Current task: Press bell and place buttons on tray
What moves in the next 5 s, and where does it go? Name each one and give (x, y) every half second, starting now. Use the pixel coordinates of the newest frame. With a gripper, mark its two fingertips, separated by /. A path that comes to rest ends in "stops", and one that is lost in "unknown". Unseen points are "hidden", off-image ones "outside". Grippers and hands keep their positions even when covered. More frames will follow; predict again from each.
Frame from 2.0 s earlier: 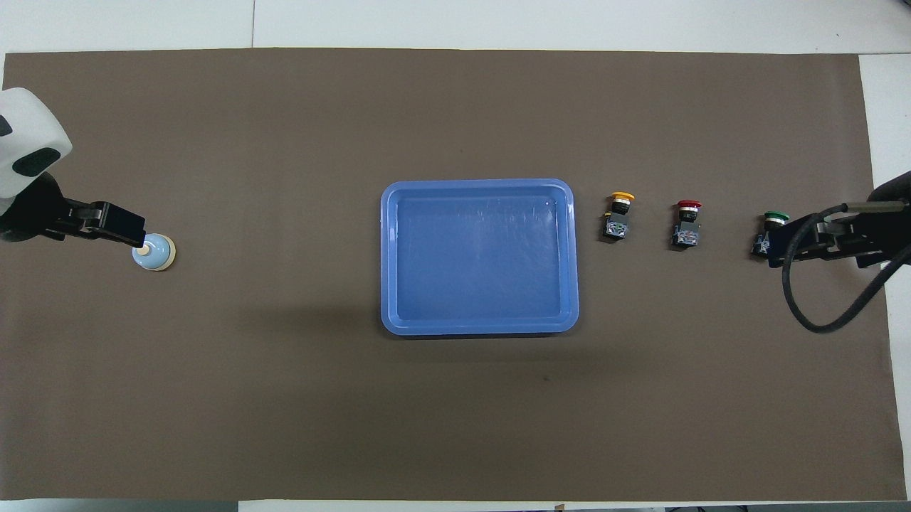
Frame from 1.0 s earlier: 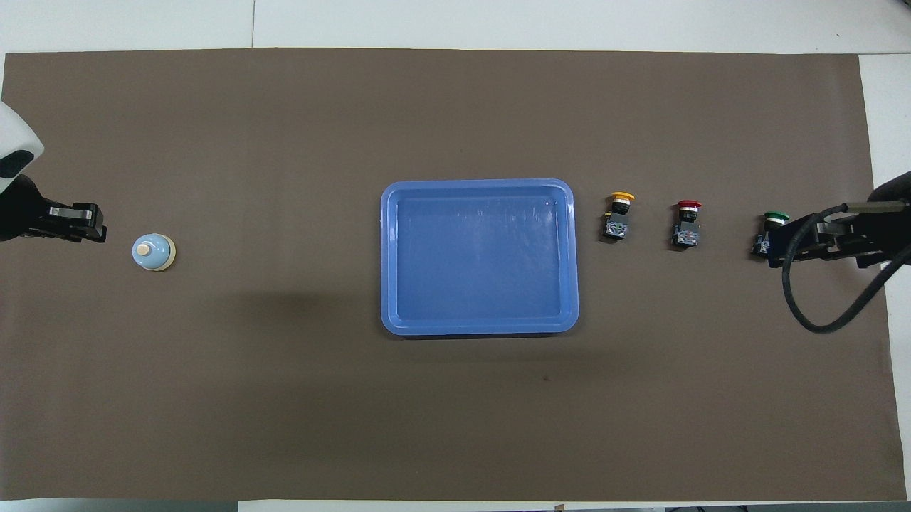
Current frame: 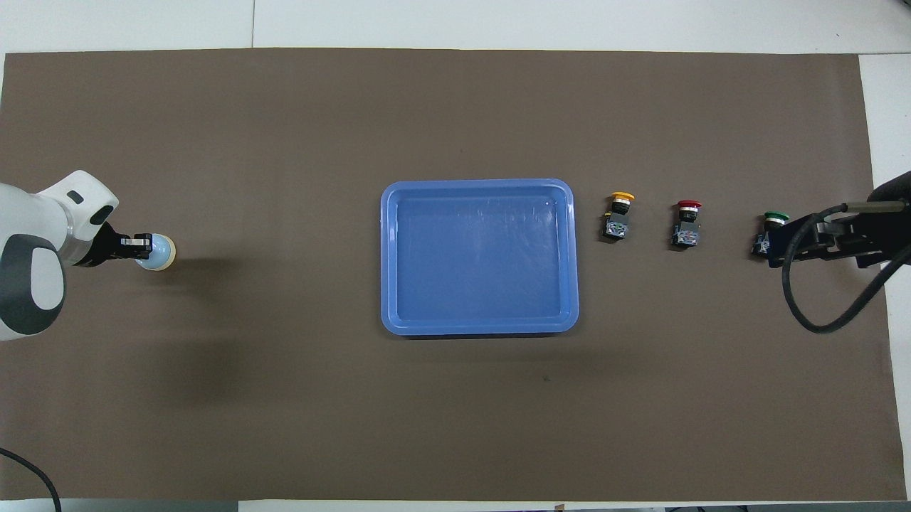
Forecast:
left gripper: (149, 247)/(149, 253) (137, 243)/(137, 249) (126, 248)/(124, 256) (132, 262)/(130, 271) (151, 252)/(148, 260) (152, 252)/(149, 260) (158, 251)/(155, 259) (156, 250)/(153, 258) (150, 244)/(147, 253) (142, 242)/(140, 250) (134, 242)/(133, 250)
right gripper: (770, 242)/(770, 259) (769, 242)/(769, 259) (760, 239)/(762, 257) (716, 219)/(719, 237) (624, 204)/(633, 217) (602, 205)/(626, 210) (598, 216)/(630, 219) (607, 221)/(628, 224) (597, 209)/(619, 212) (526, 207)/(549, 209) (520, 241)/(541, 244)

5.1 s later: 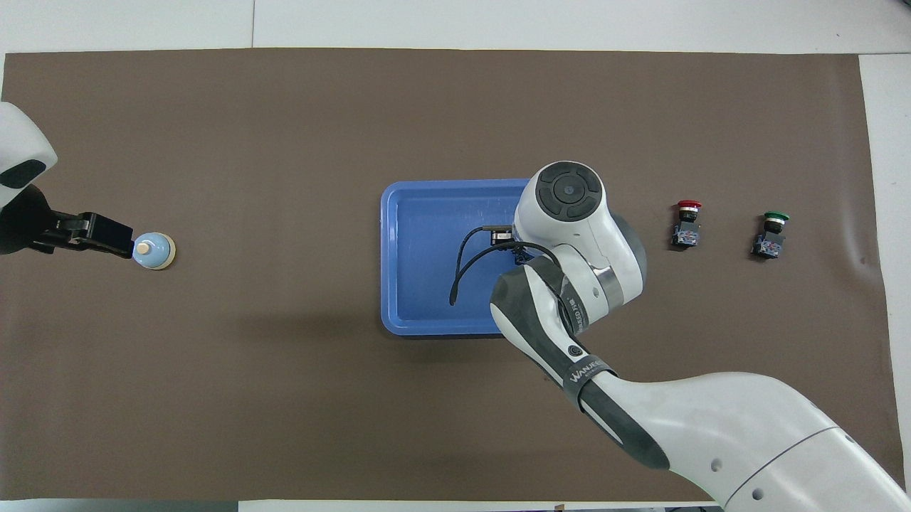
red push button: (688, 225) (688, 225) (688, 225) (688, 225) (688, 225) (677, 215) (655, 196) hidden hidden hidden (487, 243)
right gripper: (518, 249)/(539, 252) (521, 229)/(551, 232) (593, 218)/(624, 222) (670, 208)/(700, 214) (672, 228)/(701, 232) (665, 222)/(687, 224) (598, 209)/(621, 212) (488, 230)/(511, 233) (473, 246)/(497, 249) (522, 226)/(552, 229) (626, 181)/(657, 185)

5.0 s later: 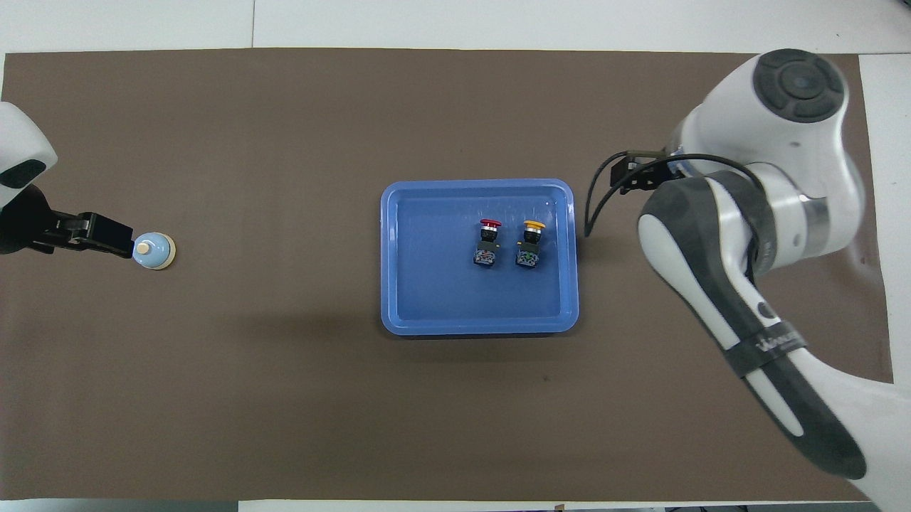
green push button: hidden (770, 236) (770, 236) (770, 236) (771, 236) (730, 217) (596, 206) hidden hidden hidden (440, 260)
right gripper: (622, 181)/(653, 185) (750, 189)/(780, 195) (750, 230)/(781, 238) (754, 238)/(783, 246) (760, 240)/(781, 246) (718, 223)/(740, 228) (583, 210)/(604, 218) (441, 243)/(460, 255) (428, 259)/(448, 271) (432, 244)/(459, 260) (501, 194)/(524, 207)

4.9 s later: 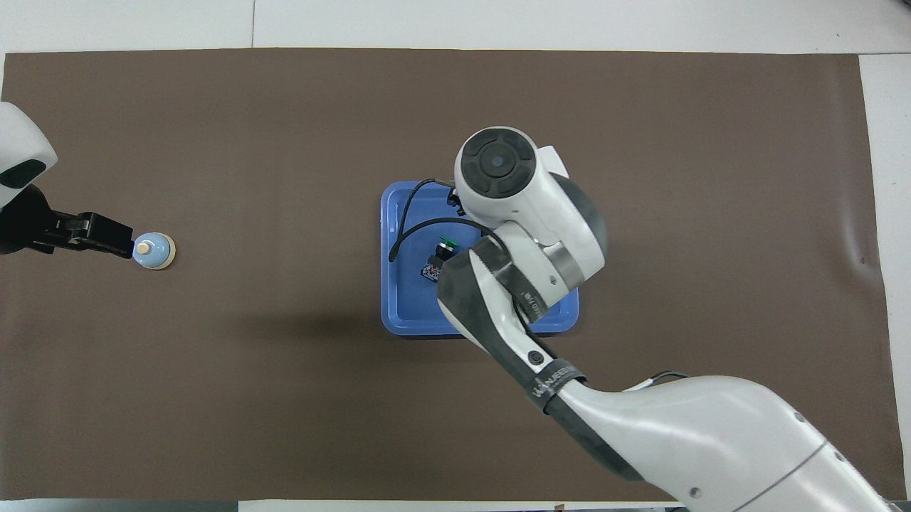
left gripper: (132, 242)/(131, 250) (132, 242)/(131, 250) (132, 242)/(131, 250) (132, 242)/(131, 250) (132, 242)/(131, 250) (132, 242)/(131, 250) (132, 242)/(131, 250) (107, 248)/(106, 255) (106, 250)/(106, 257) (135, 246)/(135, 252) (139, 243)/(139, 249)
right gripper: (457, 203)/(484, 218) (607, 170)/(622, 183) (729, 205)/(735, 224) (759, 234)/(762, 254) stops

